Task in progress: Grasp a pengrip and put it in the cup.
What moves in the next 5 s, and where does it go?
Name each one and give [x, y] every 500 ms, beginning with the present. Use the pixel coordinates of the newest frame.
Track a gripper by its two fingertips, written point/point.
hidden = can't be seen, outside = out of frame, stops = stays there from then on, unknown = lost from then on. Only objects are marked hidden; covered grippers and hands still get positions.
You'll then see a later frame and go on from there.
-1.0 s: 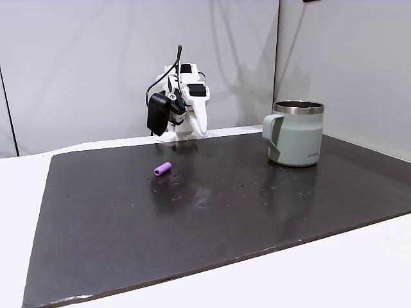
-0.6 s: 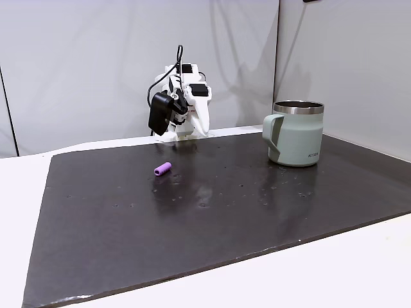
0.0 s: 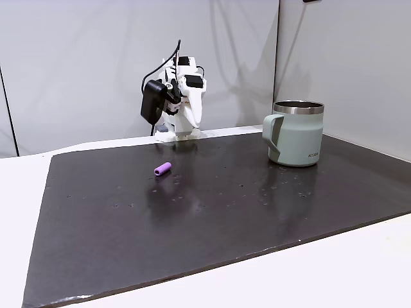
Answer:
purple pen grip: [162, 169] [162, 169] [162, 169] [162, 169] [162, 169] [162, 169] [162, 169] [160, 170] [158, 170] [178, 141] [203, 105]
white robot gripper: [195, 128]/[198, 127] [175, 107]/[177, 107] [164, 99]/[167, 98] [156, 112]/[164, 111] [147, 124]/[162, 123] [145, 150]/[163, 151] [151, 167]/[171, 170] [152, 170]/[164, 173] [151, 171]/[159, 173] [171, 142]/[179, 144] [197, 105]/[205, 107]

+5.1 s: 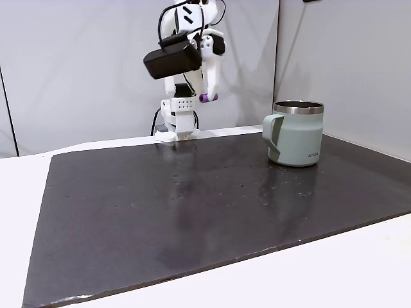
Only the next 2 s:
purple pen grip: [208, 98] [242, 90] [277, 83] [297, 79] hidden
white robot gripper: [202, 98]/[211, 100] [237, 92]/[246, 92] [272, 86]/[281, 85] [293, 82]/[308, 78] [292, 83]/[322, 71]

